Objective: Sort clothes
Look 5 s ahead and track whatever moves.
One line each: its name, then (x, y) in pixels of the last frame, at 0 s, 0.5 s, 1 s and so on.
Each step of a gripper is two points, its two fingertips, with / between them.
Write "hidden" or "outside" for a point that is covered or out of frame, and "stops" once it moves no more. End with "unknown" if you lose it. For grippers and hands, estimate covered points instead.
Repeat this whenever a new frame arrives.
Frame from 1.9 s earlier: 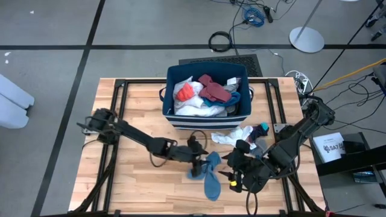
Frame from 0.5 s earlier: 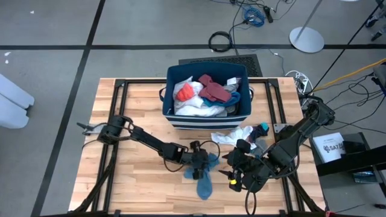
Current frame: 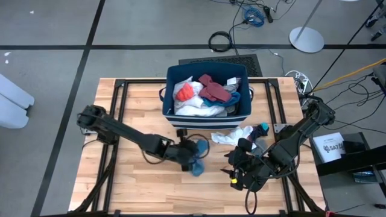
blue sock: (198, 158) (189, 153) (182, 159) (184, 157) (189, 138) (195, 119) (195, 102) (186, 97) (183, 102) (187, 104) (189, 104)
robot's left gripper: (198, 147)/(198, 147) (186, 145)/(186, 146) (183, 152)/(183, 153) (183, 153)/(183, 154) (186, 145)/(185, 152) (165, 129)/(164, 139) (162, 127)/(162, 136) (168, 134)/(168, 142) (176, 144)/(174, 153) (179, 150)/(176, 159) (188, 153)/(185, 162)
robot's right gripper: (222, 169)/(225, 156) (213, 168)/(214, 154) (189, 162)/(188, 149) (189, 160)/(189, 148) (189, 152)/(189, 151) (200, 128)/(200, 128) (208, 84)/(208, 84) (191, 90)/(191, 90) (192, 94)/(195, 89) (212, 97)/(218, 87) (209, 127)/(212, 116)

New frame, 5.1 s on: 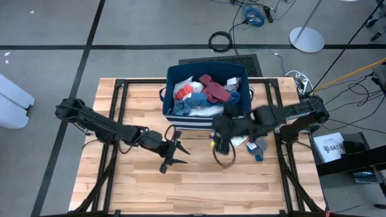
robot's left gripper: (190, 154)/(187, 162) (195, 156)/(192, 164) (202, 152)/(199, 160) (216, 157)/(213, 165) (228, 149)/(227, 156) (234, 143)/(233, 150) (237, 144)/(234, 150) (237, 139)/(233, 144) (232, 137)/(229, 142) (230, 139)/(227, 144) (228, 143)/(224, 148)
robot's right gripper: (210, 135)/(213, 124) (227, 164)/(231, 154) (235, 167)/(240, 158) (240, 173)/(245, 164) (247, 182)/(253, 174) (252, 186)/(258, 178) stops

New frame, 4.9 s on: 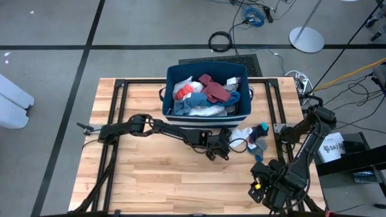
white sock: (235, 137) (229, 149) (220, 164) (220, 164) (220, 163) (213, 160) (198, 168) (192, 166) (190, 164) (190, 163) (188, 150)
robot's left gripper: (229, 141)/(226, 146) (215, 154)/(211, 160) (220, 155)/(215, 161) (218, 155)/(213, 161) (216, 158)/(215, 159) (213, 153)/(212, 154) (192, 161)/(192, 162) (188, 156)/(188, 156) (187, 159)/(186, 159) (187, 159)/(186, 162) (170, 139)/(168, 146)
robot's right gripper: (252, 185)/(259, 176) (252, 184)/(258, 176) (250, 188)/(255, 179) (250, 188)/(255, 179) (250, 188)/(255, 179) (247, 186)/(252, 176) (220, 172)/(224, 160) (195, 175)/(197, 162) (189, 165)/(192, 153) (189, 161)/(190, 158) (188, 155)/(188, 155)

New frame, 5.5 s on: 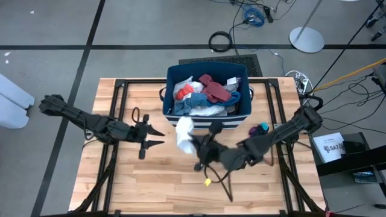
white sock: (186, 135) (191, 123) (196, 111) (201, 99) stops
robot's left gripper: (164, 135)/(164, 142) (167, 137)/(166, 143) (167, 138)/(166, 144) (167, 137)/(166, 144) (176, 136)/(175, 143) (183, 133)/(182, 140) (183, 128)/(183, 135) (186, 136)/(186, 143) (195, 139)/(195, 146) (204, 148)/(203, 155) (208, 150)/(207, 157)
robot's right gripper: (186, 137)/(186, 136) (210, 80)/(210, 80) (202, 89)/(203, 87) (211, 101)/(215, 92) (220, 101)/(226, 91) (224, 130)/(228, 118) (226, 147)/(230, 134) (227, 154)/(233, 142) (229, 165)/(234, 154) (235, 171)/(241, 161) (248, 165)/(255, 157)

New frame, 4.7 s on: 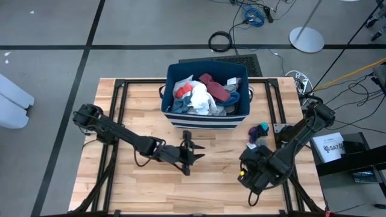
gray and teal sock: (258, 149) (258, 149) (258, 149) (258, 149) (258, 149) (257, 149) (257, 149) (256, 149) (254, 150) (246, 151) (230, 132)
robot's right gripper: (241, 170)/(248, 161) (255, 161)/(263, 153) (259, 157)/(266, 150) (261, 153)/(269, 146) (262, 153)/(269, 145) (262, 153)/(269, 146) (260, 149)/(268, 143) (256, 150)/(264, 146) (258, 152)/(261, 151) (253, 155)/(253, 155) (232, 135)/(232, 135)

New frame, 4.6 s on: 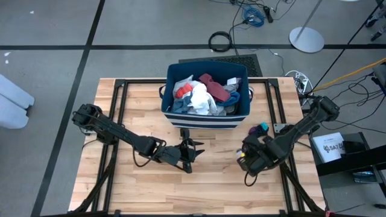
gray and teal sock: (244, 151) (227, 128) (223, 113) (222, 100) (223, 90) (225, 93) stops
robot's right gripper: (249, 153)/(250, 153) (228, 130)/(229, 130) (221, 100)/(222, 99) (225, 85)/(226, 84) (223, 87)/(229, 82) (229, 90)/(239, 82) (222, 111)/(229, 101) (237, 146)/(244, 136) (252, 146)/(260, 139) (255, 135)/(264, 129) (252, 136)/(261, 131)

